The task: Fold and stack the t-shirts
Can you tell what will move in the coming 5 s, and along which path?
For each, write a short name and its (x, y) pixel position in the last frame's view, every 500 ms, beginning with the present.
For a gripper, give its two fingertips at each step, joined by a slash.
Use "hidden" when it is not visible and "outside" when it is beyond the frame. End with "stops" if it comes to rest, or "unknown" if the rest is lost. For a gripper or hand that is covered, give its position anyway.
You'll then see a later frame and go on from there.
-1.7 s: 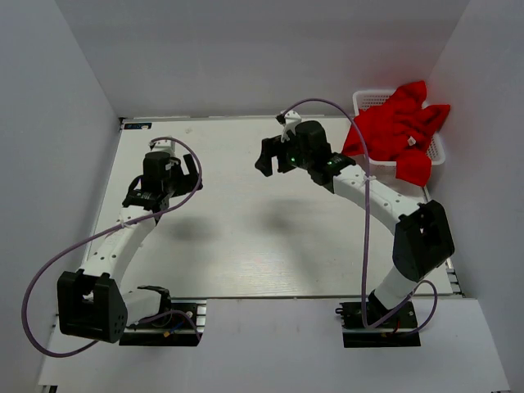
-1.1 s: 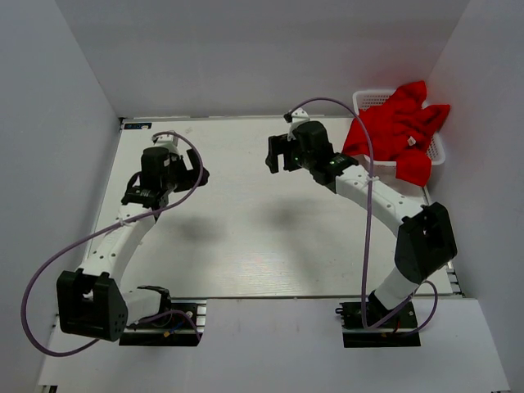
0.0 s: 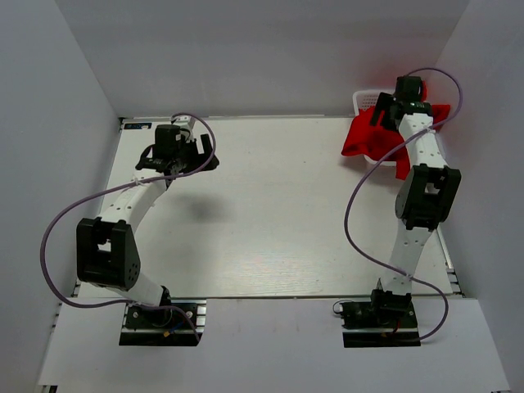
red t-shirt: (393, 124) (392, 125) (392, 126) (392, 115) (383, 99) (341, 115) (279, 160) (250, 195) (260, 208) stops
robot's left gripper: (195, 164)/(218, 162) (197, 166)/(220, 163) (197, 166)/(219, 163) (195, 163)/(218, 160) (190, 157)/(213, 154) (185, 152)/(209, 149) (170, 150)/(196, 145) (159, 176)/(186, 166) (182, 206)/(206, 199) (200, 201)/(223, 199) (214, 172)/(235, 172)
robot's right gripper: (375, 125)/(399, 131) (375, 130)/(386, 134) (380, 129)/(380, 129) (400, 81)/(400, 81) (395, 14)/(395, 14) outside (291, 9)/(291, 9) (284, 138)/(295, 134) (311, 175)/(335, 175) (319, 184)/(343, 184) (323, 190)/(348, 191)

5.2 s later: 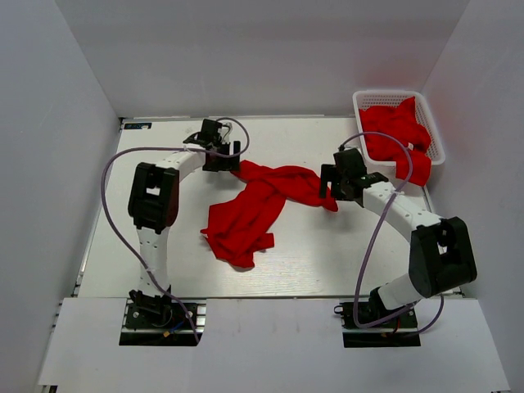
red t-shirt: (260, 208) (260, 208) (260, 208) (257, 202) (268, 131) (275, 96) (256, 156) (257, 199) (280, 203) (287, 203) (288, 203)
robot's left gripper: (220, 170)/(240, 171) (235, 169)/(242, 170) (244, 169)/(244, 169) (243, 155)/(243, 155) (217, 71)/(217, 71) (144, 12)/(144, 12) (43, 40)/(43, 40) (165, 38)/(165, 38) (210, 134)/(231, 134) (201, 129)/(226, 127) (208, 210)/(231, 205)
robot's right gripper: (324, 193)/(349, 195) (328, 195)/(353, 198) (321, 200)/(343, 202) (330, 186)/(330, 186) (355, 107)/(355, 107) (405, 50)/(405, 50) (488, 107)/(488, 107) (361, 84)/(361, 84) (306, 138)/(328, 136) (310, 140)/(332, 138) (313, 176)/(335, 176)

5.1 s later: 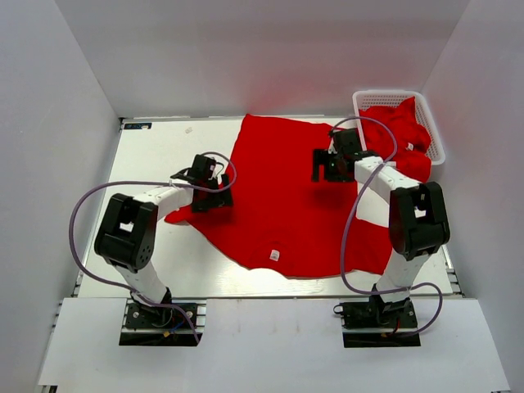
red t-shirt: (288, 203) (282, 203) (266, 201) (258, 196) (251, 192) (253, 192) (253, 190) (254, 183) (252, 180) stops
robot's left gripper: (208, 210)/(231, 205) (196, 194)/(218, 186) (195, 151)/(214, 142) (213, 130)/(230, 121) (199, 108)/(220, 101) (197, 174)/(220, 168) (196, 186)/(218, 181) (185, 174)/(207, 169) (194, 152)/(216, 153) (179, 160)/(203, 157) (175, 245)/(199, 234)
robot's right gripper: (313, 180)/(336, 180) (311, 203)/(333, 205) (276, 236)/(292, 231) (241, 233)/(254, 223) (249, 173)/(271, 164) (274, 154)/(296, 149) (288, 164)/(309, 161) (304, 170)/(325, 172) (306, 180)/(327, 185) (313, 162)/(337, 165) (329, 204)/(354, 211)

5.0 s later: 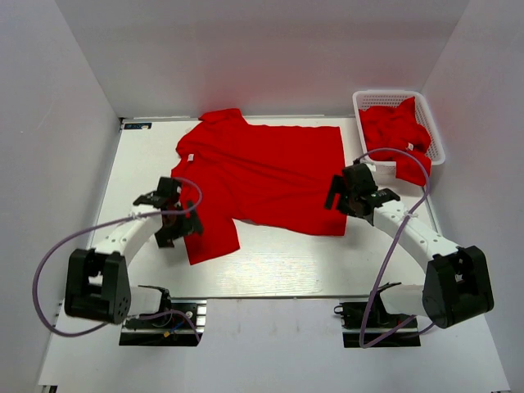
red t-shirt: (251, 179) (251, 179) (251, 179) (251, 179) (250, 181) (250, 185) (250, 186) (252, 192) (255, 185) (259, 175) (259, 167)
robot's left gripper: (175, 245)/(199, 235) (179, 265)/(203, 253) (189, 262)/(198, 258) (199, 259)/(199, 259) (194, 266)/(194, 266) (194, 270)/(194, 270) (195, 272)/(195, 272) (193, 275)/(193, 275) (207, 224)/(207, 224) (213, 176)/(213, 176) (209, 150)/(209, 150)
robot's right gripper: (329, 204)/(354, 211) (332, 210)/(357, 218) (333, 213)/(357, 220) (335, 218)/(360, 224) (333, 226)/(357, 233) (332, 227)/(354, 235) (344, 234)/(344, 234) (348, 243)/(348, 243) (346, 228)/(346, 228) (345, 204)/(345, 204) (346, 182)/(346, 182)

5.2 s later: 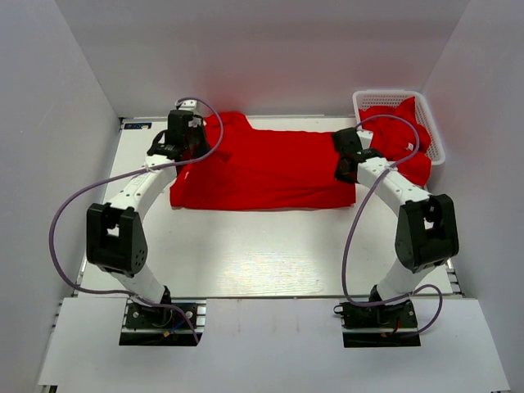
red t-shirt: (259, 165) (259, 163) (260, 162) (260, 162) (260, 162) (259, 170) (256, 193) (255, 215) stops
robot's left gripper: (209, 147)/(209, 147) (205, 139)/(205, 139) (205, 139)/(207, 139) (188, 131)/(212, 128) (194, 184)/(216, 179) (192, 197)/(214, 189) (182, 245)/(202, 230) (175, 251)/(197, 233) (172, 205)/(194, 190) (173, 193)/(196, 180) (190, 147)/(213, 143)
robot's right gripper: (347, 179)/(347, 179) (348, 175)/(348, 175) (345, 169)/(348, 170) (331, 166)/(354, 172) (319, 182)/(340, 187) (324, 194)/(345, 201) (323, 217)/(343, 225) (329, 236)/(351, 244) (321, 221)/(342, 229) (320, 203)/(341, 211) (329, 168)/(351, 176)

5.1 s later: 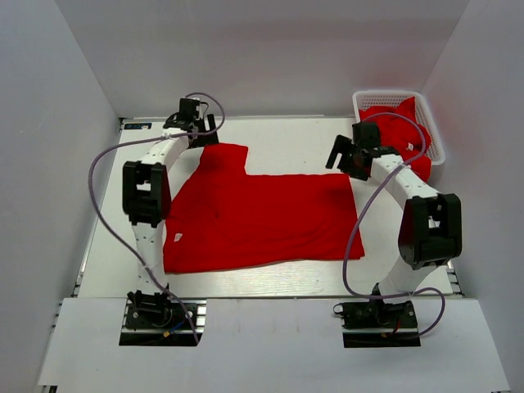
red t-shirt: (255, 215) (255, 215) (254, 215) (253, 213) (253, 213) (254, 212) (255, 212) (256, 212) (258, 213) (262, 219) (264, 224)
robot's left gripper: (192, 146)/(214, 143) (198, 144)/(220, 144) (207, 140)/(213, 141) (211, 139)/(211, 139) (211, 141)/(211, 141) (212, 142)/(212, 142) (213, 143)/(213, 143) (213, 142)/(213, 142) (211, 141)/(211, 141) (207, 175)/(207, 175) (202, 209)/(202, 209)
robot's right gripper: (328, 167)/(351, 175) (327, 170)/(349, 177) (328, 170)/(350, 177) (331, 169)/(353, 177) (330, 166)/(351, 174) (331, 170)/(349, 177) (336, 172)/(344, 175) (339, 170)/(339, 170) (339, 172)/(339, 172) (340, 177)/(340, 177) (343, 178)/(343, 178)

